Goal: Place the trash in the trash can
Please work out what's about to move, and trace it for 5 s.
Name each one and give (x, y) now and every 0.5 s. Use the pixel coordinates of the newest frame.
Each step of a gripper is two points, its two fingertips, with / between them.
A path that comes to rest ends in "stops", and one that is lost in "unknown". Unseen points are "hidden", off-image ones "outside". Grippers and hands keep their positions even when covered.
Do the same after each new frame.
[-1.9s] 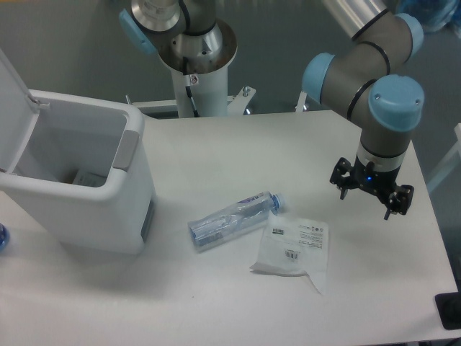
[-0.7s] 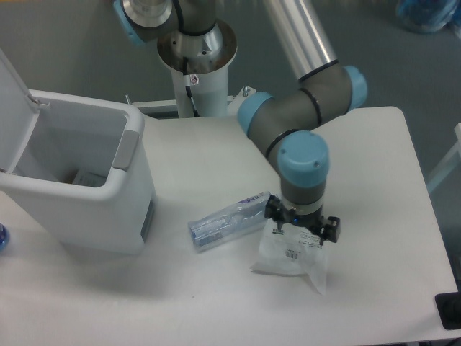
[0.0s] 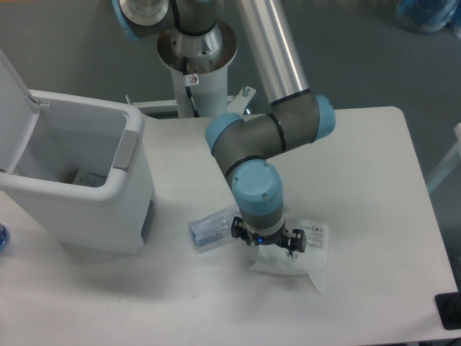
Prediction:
white plastic bag: (293, 249) (293, 250) (292, 254) (293, 264) (269, 277) (221, 270) (144, 227) (86, 169) (66, 130) (72, 124) (81, 134)
gripper: (293, 250)/(254, 242) (284, 253)/(249, 246) (267, 253)/(267, 253) (274, 255)/(274, 255) (271, 256)/(271, 256) (239, 244)/(239, 244) (167, 192)/(167, 192) (108, 128)/(108, 128) (85, 90)/(85, 90) (95, 92)/(95, 92) (114, 111)/(94, 97)

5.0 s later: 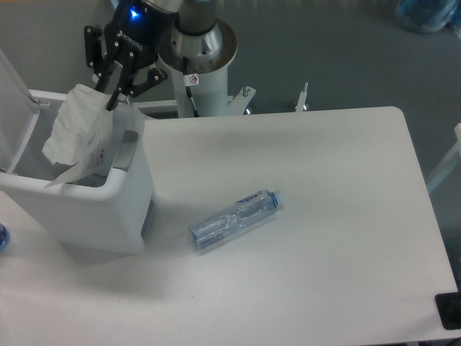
white plastic bag: (81, 134) (85, 141) (97, 175) (81, 185) stops
gripper: (114, 111)/(94, 97) (129, 113)/(84, 81) (125, 128)/(81, 95) (123, 130)/(78, 97) (246, 173)/(198, 149) (275, 222)/(232, 202) (269, 233)/(232, 212) (245, 240)/(214, 215) (219, 249)/(193, 221) (216, 250)/(191, 223) (222, 246)/(206, 228)

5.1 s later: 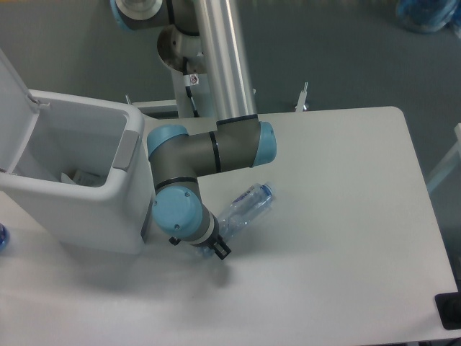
clear plastic bottle: (233, 219) (235, 230) (233, 242) (232, 240) (217, 224) (183, 197) (117, 132) (58, 103) (57, 120) (83, 165) (94, 181)
gripper: (222, 247)/(206, 229) (226, 258)/(208, 240) (227, 263)/(210, 247) (229, 255)/(212, 241) (225, 231)/(203, 216) (200, 201)/(173, 182) (137, 127)/(107, 104) (59, 88)/(34, 63) (61, 109)/(40, 84) (82, 117)/(43, 73) (132, 134)/(88, 93)

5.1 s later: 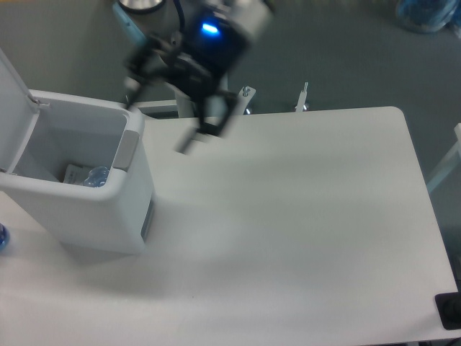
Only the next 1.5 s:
gripper: (180, 150)/(131, 111) (341, 204)/(287, 180) (412, 219)/(361, 205) (419, 224)/(372, 209)

